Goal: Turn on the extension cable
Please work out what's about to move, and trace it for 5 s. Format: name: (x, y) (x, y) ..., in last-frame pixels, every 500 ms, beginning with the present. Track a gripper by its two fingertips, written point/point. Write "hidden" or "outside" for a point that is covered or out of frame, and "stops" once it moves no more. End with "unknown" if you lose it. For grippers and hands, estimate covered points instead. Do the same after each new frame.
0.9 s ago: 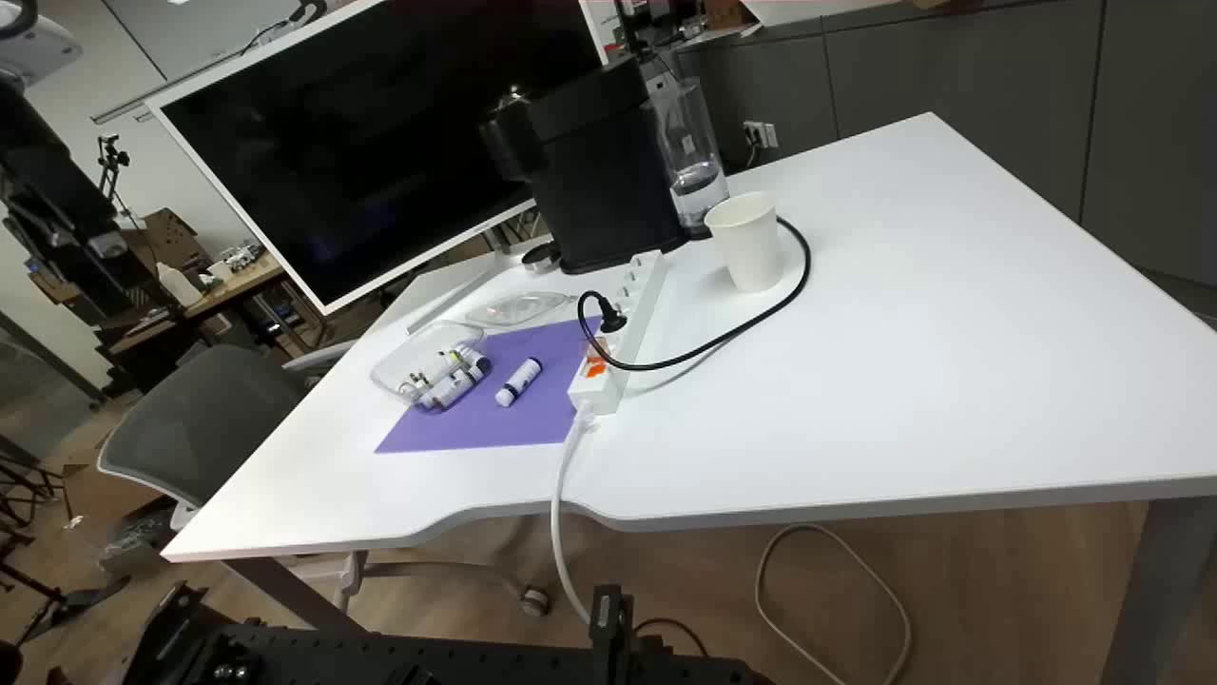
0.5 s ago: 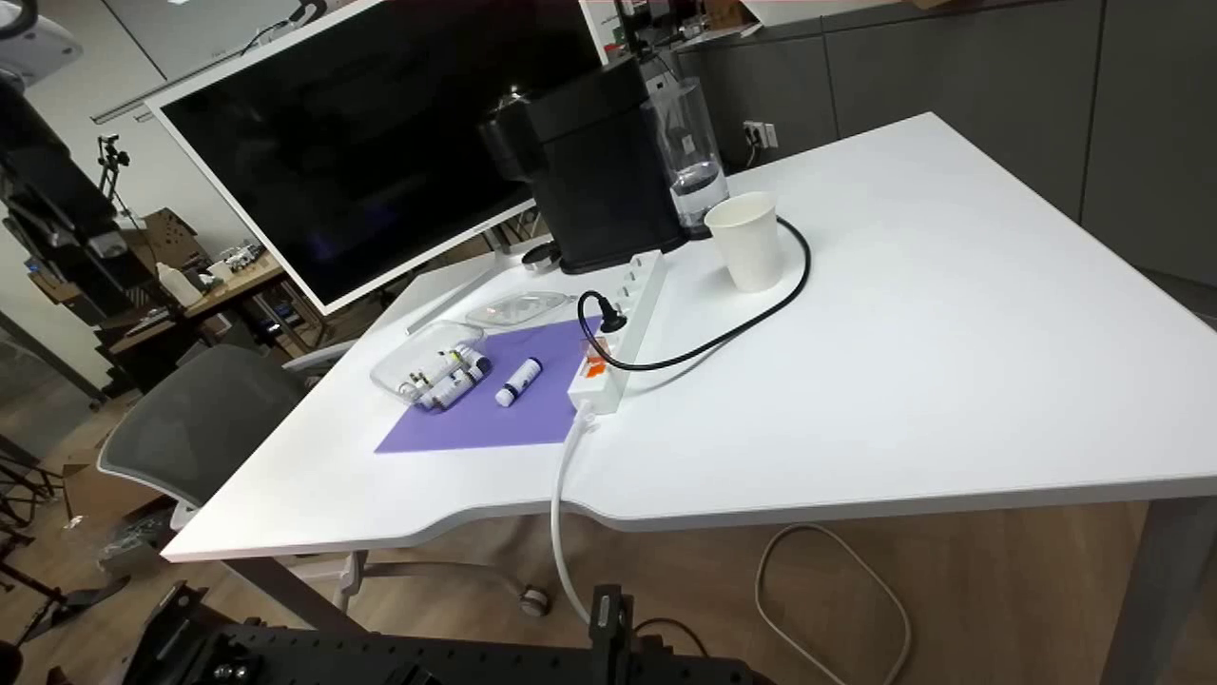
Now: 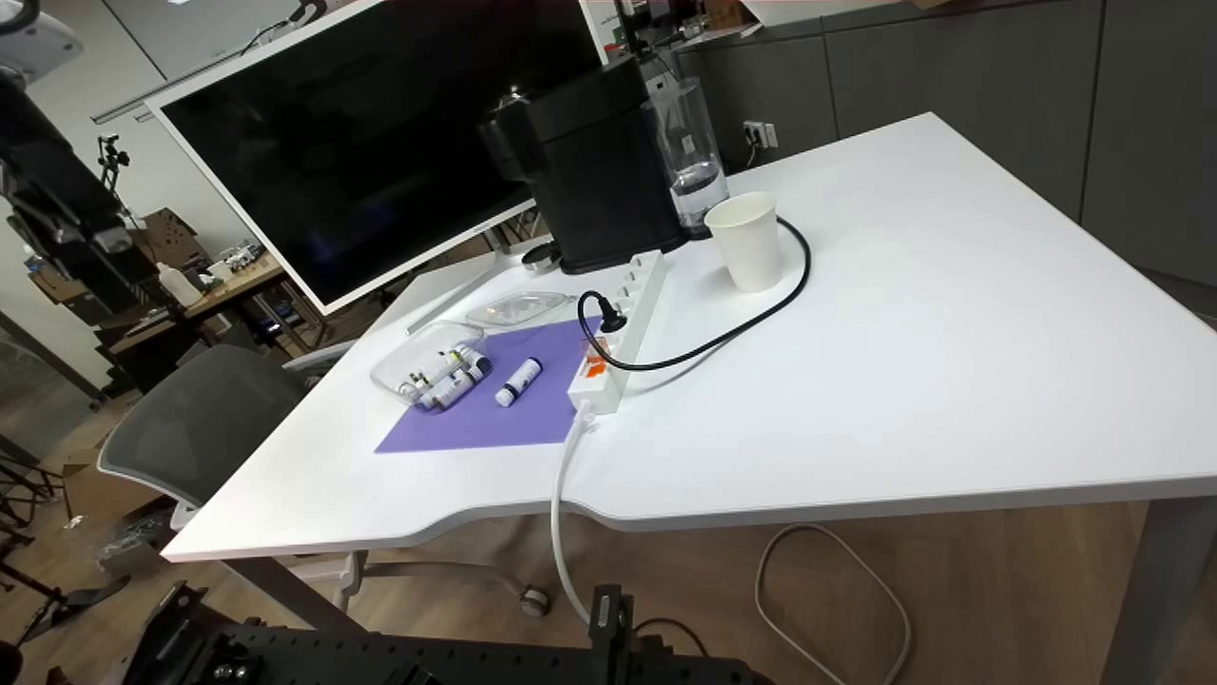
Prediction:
gripper: (148, 277)/(130, 306) (251, 191)/(233, 237) (382, 190)/(326, 233) (477, 223)/(401, 264) (487, 235)/(411, 273) (539, 296)/(496, 314) (566, 335)/(564, 336) (584, 349)/(584, 349) (576, 350)/(575, 350) (573, 353)/(573, 353) (584, 354)/(583, 354)

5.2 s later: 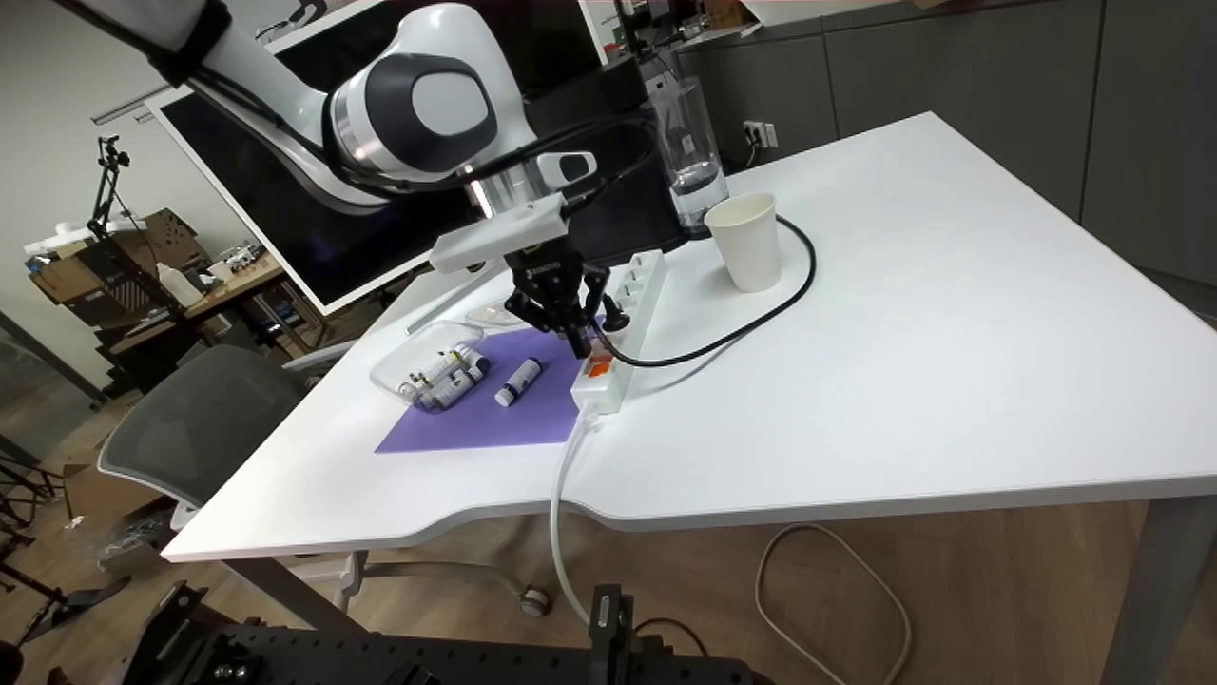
gripper: (588, 354)/(588, 354) (600, 357)/(599, 357) (606, 373)/(605, 373) (604, 372)/(603, 372) (598, 369)/(597, 369) (599, 369)/(599, 369) (601, 370)/(600, 370) (614, 368)/(614, 368) (611, 368)/(610, 368) (560, 346)/(539, 352) (499, 266)/(447, 295)

